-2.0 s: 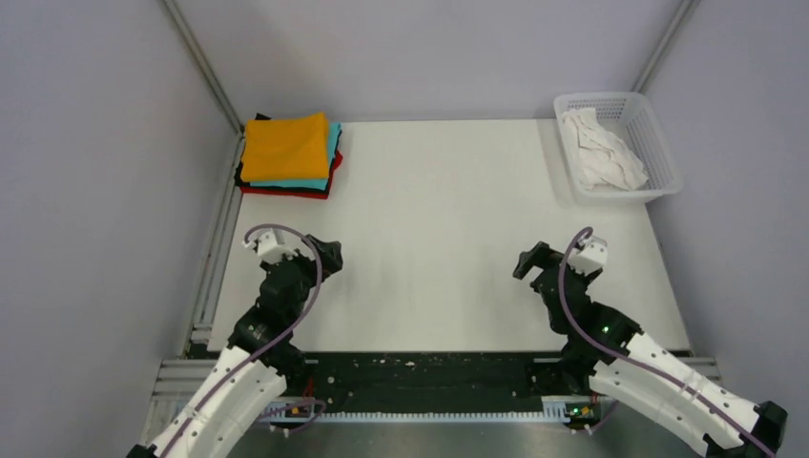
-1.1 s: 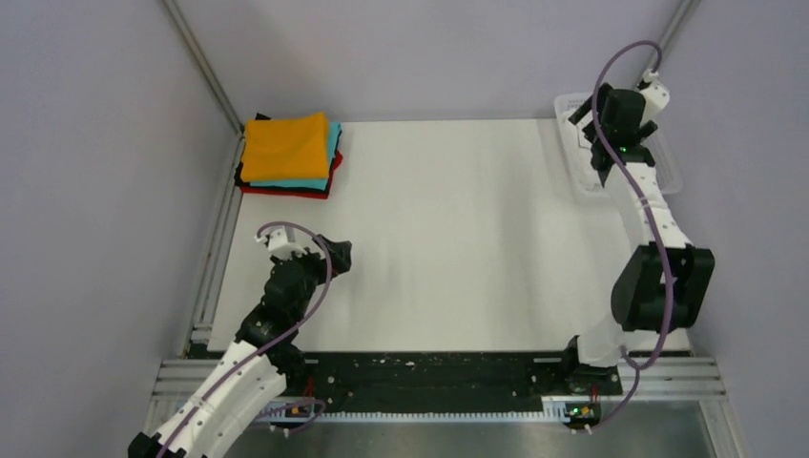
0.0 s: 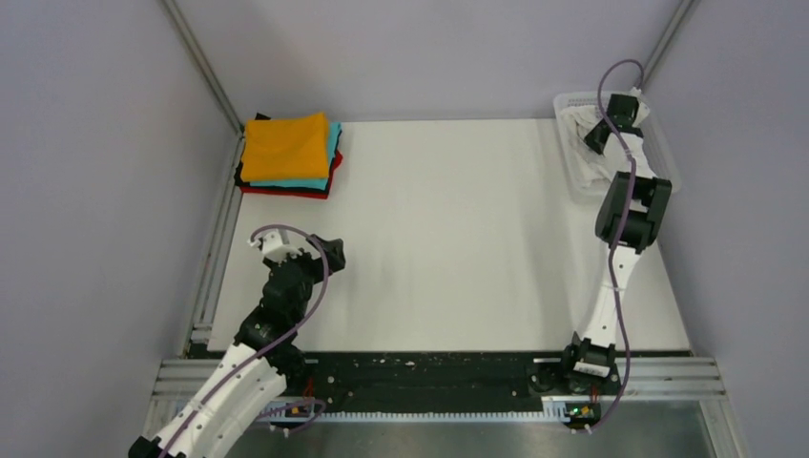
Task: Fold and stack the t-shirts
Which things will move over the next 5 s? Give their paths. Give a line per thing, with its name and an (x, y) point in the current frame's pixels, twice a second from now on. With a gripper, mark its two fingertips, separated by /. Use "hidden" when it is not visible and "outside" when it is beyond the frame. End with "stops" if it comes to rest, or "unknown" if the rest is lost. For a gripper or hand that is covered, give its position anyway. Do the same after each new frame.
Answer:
white t-shirt: (603, 152) (585, 49) (449, 169) (450, 250) (451, 248) (451, 248) (454, 242) (449, 235) (441, 221) (427, 184) (432, 191)
robot's left gripper: (310, 253)/(339, 240) (322, 253)/(349, 243) (328, 260)/(353, 251) (345, 274)/(369, 266) (381, 293)/(401, 290) (412, 266)/(424, 264) (418, 256)/(418, 256) (400, 237)/(400, 237) (361, 205)/(361, 205) (344, 145)/(344, 145) (340, 144)/(341, 144)
robot's right gripper: (588, 144)/(589, 145) (583, 34)/(584, 34) (459, 157)/(460, 157) (458, 223)/(489, 220) (484, 278)/(513, 283) (484, 283)/(501, 286) (480, 273)/(491, 275) (488, 236)/(489, 236) (513, 203)/(514, 203) (506, 144)/(507, 144) (519, 146)/(520, 146)

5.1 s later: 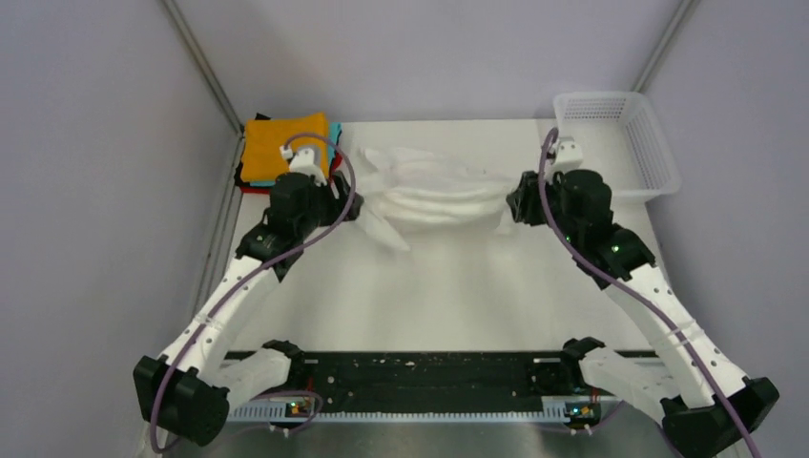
white t-shirt: (434, 194) (445, 225) (445, 225) (449, 228) (458, 243) (464, 266) (464, 277) (466, 278) (466, 278) (463, 251) (449, 189)
robot's left gripper: (335, 200)/(359, 196) (336, 248)/(367, 237) (354, 298)/(383, 288) (368, 273)/(368, 273) (342, 270)/(342, 270) (309, 242)/(309, 242) (323, 277)/(323, 277) (328, 277)/(328, 277) (328, 277)/(328, 277) (319, 223)/(319, 223) (294, 166)/(294, 166)
robot's right gripper: (508, 194)/(527, 192) (506, 241)/(545, 244) (506, 256)/(541, 264) (478, 247)/(511, 251) (459, 223)/(489, 228) (477, 284)/(507, 292) (465, 249)/(501, 250) (404, 185)/(432, 178) (411, 182)/(414, 181) (459, 164)/(460, 164) (564, 73)/(565, 73)

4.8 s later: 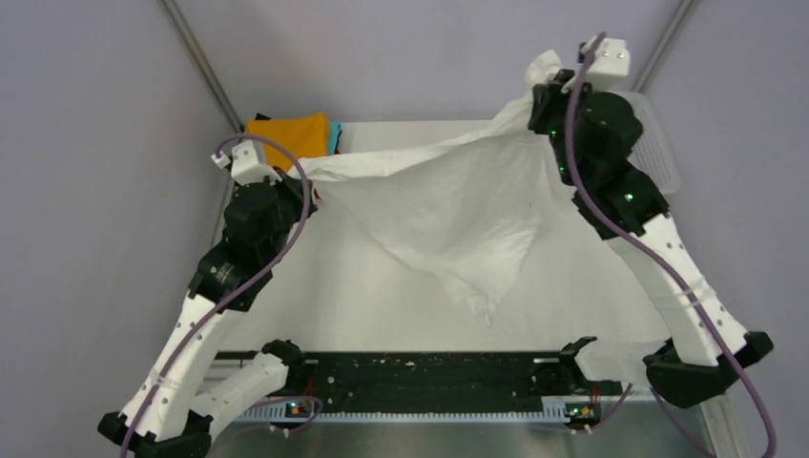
white t-shirt: (458, 196) (447, 187) (467, 217) (450, 244) (449, 253) (449, 253) (451, 253) (471, 251) stops
robot's left gripper: (306, 182)/(306, 182) (272, 169)/(272, 169) (297, 156)/(297, 156) (343, 186)/(371, 176) (346, 192)/(376, 179) (313, 264)/(341, 245) (333, 267)/(359, 248) (382, 251)/(410, 238) (312, 254)/(337, 234) (335, 253)/(344, 244) (350, 246)/(350, 246)
robot's right gripper: (536, 86)/(537, 86) (625, 65)/(626, 65) (634, 41)/(635, 41) (526, 132)/(530, 132) (497, 138)/(532, 141) (459, 245)/(493, 243) (463, 240)/(496, 244) (476, 234)/(509, 240) stops

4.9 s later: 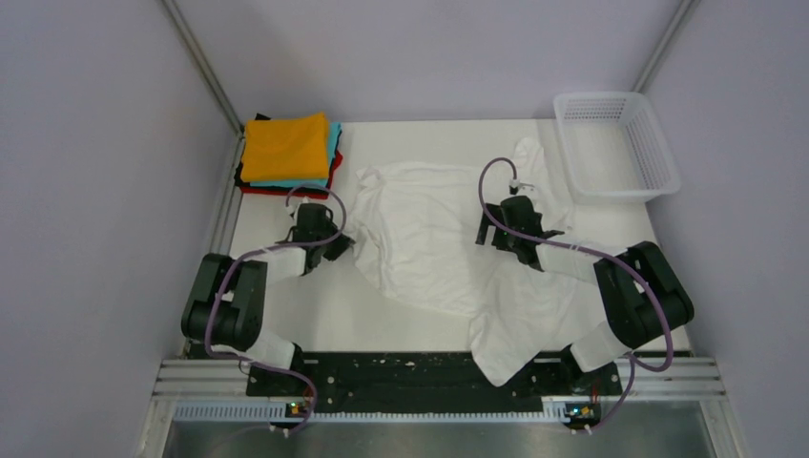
white t-shirt: (474, 253) (468, 253) (465, 253) (464, 252) (462, 248) (460, 225) (459, 218) stops
robot's left gripper: (353, 242)/(353, 242) (313, 253)/(313, 253) (297, 285)/(322, 260) (327, 257)/(353, 238) (338, 267)/(363, 249) (341, 249)/(366, 230) (318, 237)/(344, 217) (305, 285)/(330, 263) (327, 268)/(341, 256) (344, 259)/(344, 259) (329, 268)/(329, 268)
robot's right gripper: (481, 234)/(514, 240) (477, 237)/(510, 240) (475, 239)/(509, 242) (499, 255)/(536, 265) (509, 281)/(544, 294) (513, 228)/(545, 241) (521, 229)/(555, 243) (518, 255)/(550, 270) (516, 260)/(548, 275) (518, 260)/(550, 275) (516, 270)/(548, 282)

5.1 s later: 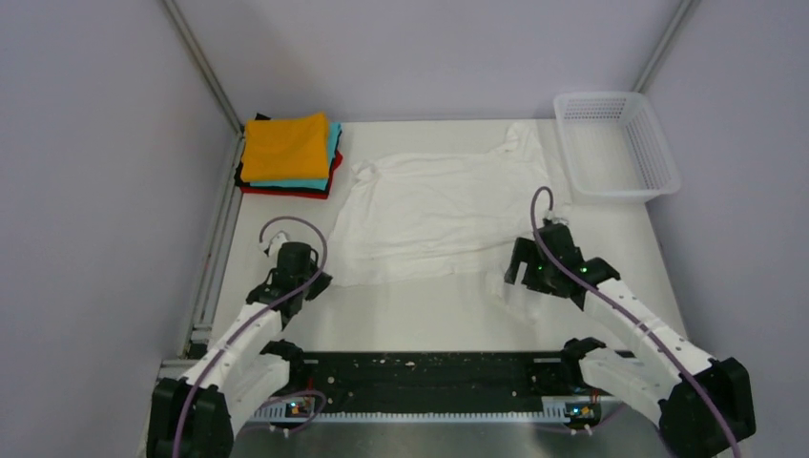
white t-shirt: (455, 220) (454, 221) (454, 221) (454, 221) (452, 217) (456, 212) (480, 232) (494, 277) (467, 272) (452, 263) (450, 261)
robot's left gripper: (327, 277)/(327, 277) (326, 285)/(326, 285) (326, 287)/(326, 287) (330, 275)/(330, 275) (329, 269)/(329, 269) (303, 211)/(303, 211) (196, 175)/(196, 175) (217, 144)/(217, 144) (322, 181)/(322, 181) (341, 164)/(341, 164) (345, 172)/(345, 172)
robot's right gripper: (507, 276)/(539, 284) (511, 313)/(543, 320) (512, 315)/(537, 323) (526, 302)/(531, 304) (528, 281)/(529, 281) (556, 213)/(556, 213) (764, 133)/(765, 133) (702, 87)/(703, 87) (553, 150)/(554, 151) (522, 156)/(522, 156) (518, 164)/(519, 164)

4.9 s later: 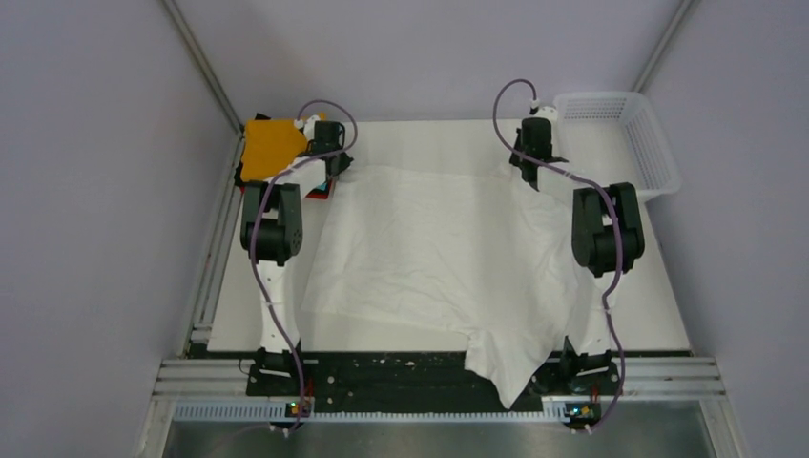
white t-shirt: (450, 261) (450, 263) (450, 273) (450, 275) (450, 278) (450, 278) (450, 278) (454, 250) (455, 243) stops
robot's left gripper: (343, 164)/(343, 164) (342, 178)/(342, 178) (336, 213)/(336, 213) (329, 212)/(329, 212) (323, 208)/(323, 208) (313, 219)/(341, 200) (344, 215)/(370, 199) (346, 192)/(369, 174) (340, 187)/(370, 175) (318, 288)/(349, 271) (317, 296)/(336, 279)
robot's right gripper: (519, 154)/(520, 154) (524, 184)/(525, 184) (533, 223)/(534, 223) (540, 232)/(541, 232) (544, 250)/(546, 250) (527, 241)/(562, 255) (508, 230)/(539, 243) (507, 183)/(536, 196) (505, 185)/(538, 195) (487, 290)/(523, 290) (491, 294)/(528, 297)

